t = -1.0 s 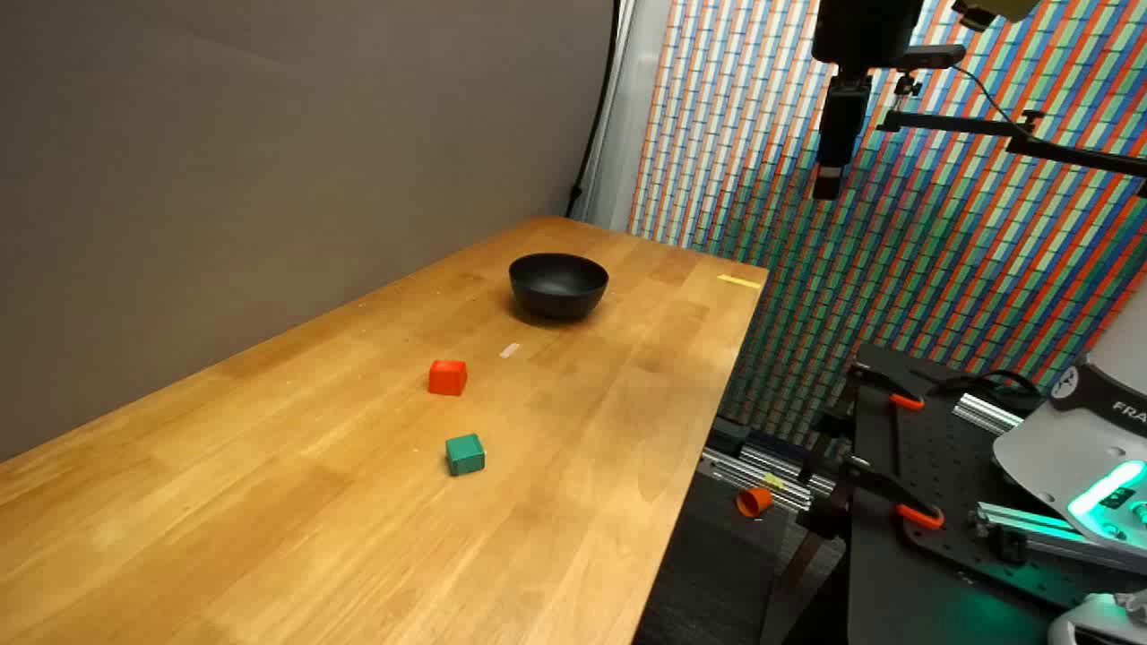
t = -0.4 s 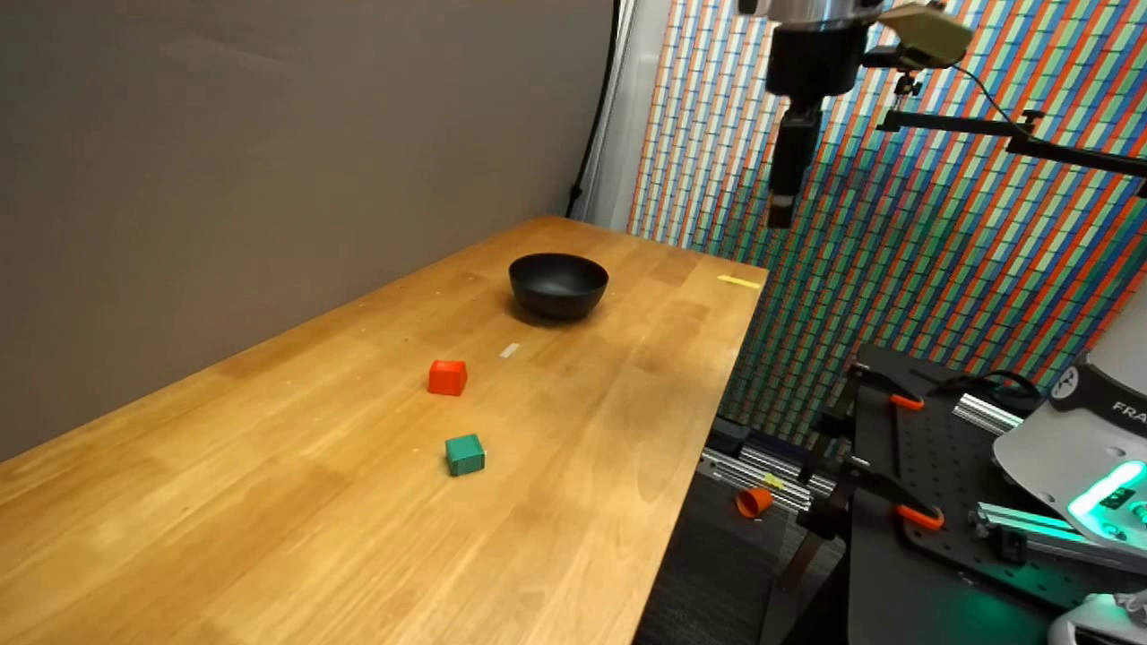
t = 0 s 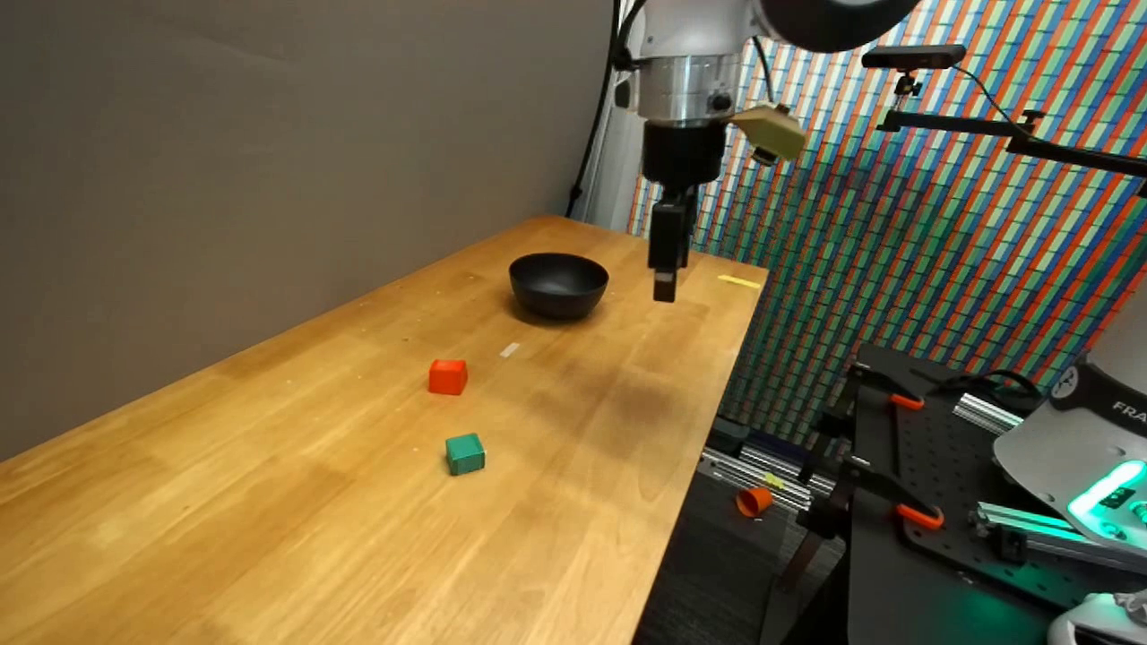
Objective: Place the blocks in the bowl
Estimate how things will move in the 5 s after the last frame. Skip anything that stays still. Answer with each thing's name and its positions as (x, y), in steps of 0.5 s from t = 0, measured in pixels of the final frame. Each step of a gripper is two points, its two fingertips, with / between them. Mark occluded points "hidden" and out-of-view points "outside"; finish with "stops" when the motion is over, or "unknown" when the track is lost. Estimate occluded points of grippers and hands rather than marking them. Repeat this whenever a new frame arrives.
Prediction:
red block: (448, 378) (448, 378) (448, 378) (448, 378) (449, 377) (452, 367) (460, 348) (509, 283) (563, 271) (538, 287) (541, 288)
gripper: (680, 263)/(669, 296) (572, 313)/(561, 348) (515, 340)/(505, 374) (483, 344)/(473, 376) (469, 349)/(456, 379) (456, 361)/(444, 382) (459, 351)/(446, 365) (514, 277)/(499, 291) (569, 225)/(547, 245) (576, 247)/(538, 276) (544, 316)/(499, 338)

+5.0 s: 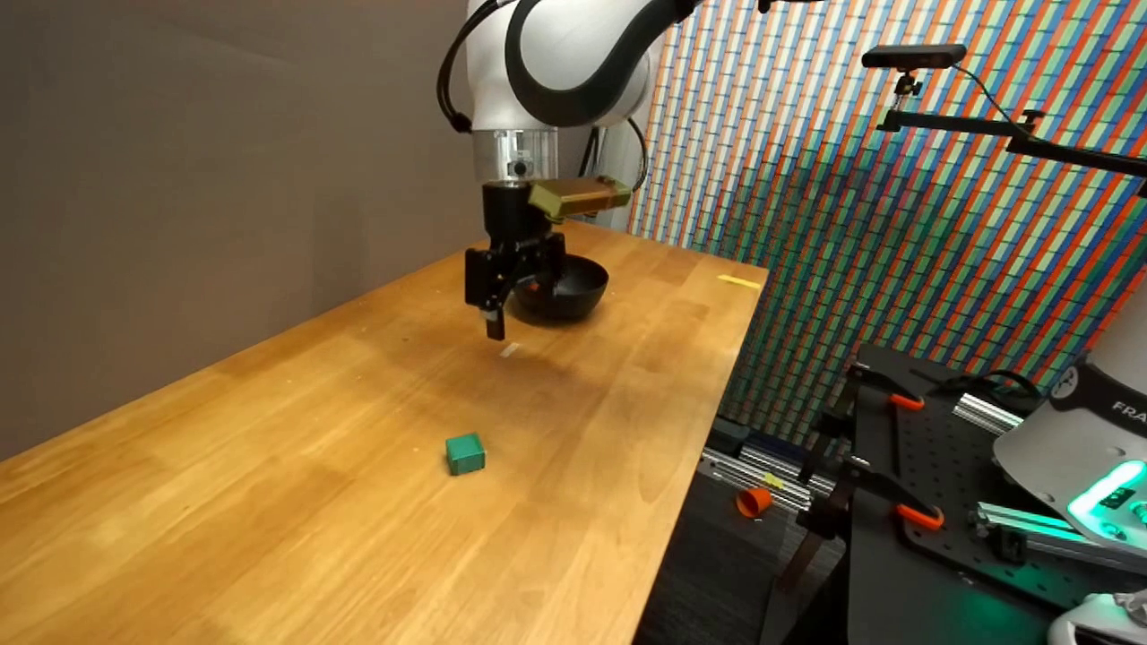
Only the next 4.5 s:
green block: (464, 453) (464, 453) (464, 453) (464, 453) (472, 433) (491, 381) (511, 329) hidden hidden hidden
gripper: (544, 316)/(499, 338) (530, 387)/(483, 413) (523, 441)/(475, 482) (508, 431)/(457, 479) (482, 444)/(442, 479) (484, 424)/(460, 442) (518, 329)/(498, 343) (534, 256)/(516, 270) (560, 220)/(543, 234) (574, 239)/(539, 270)

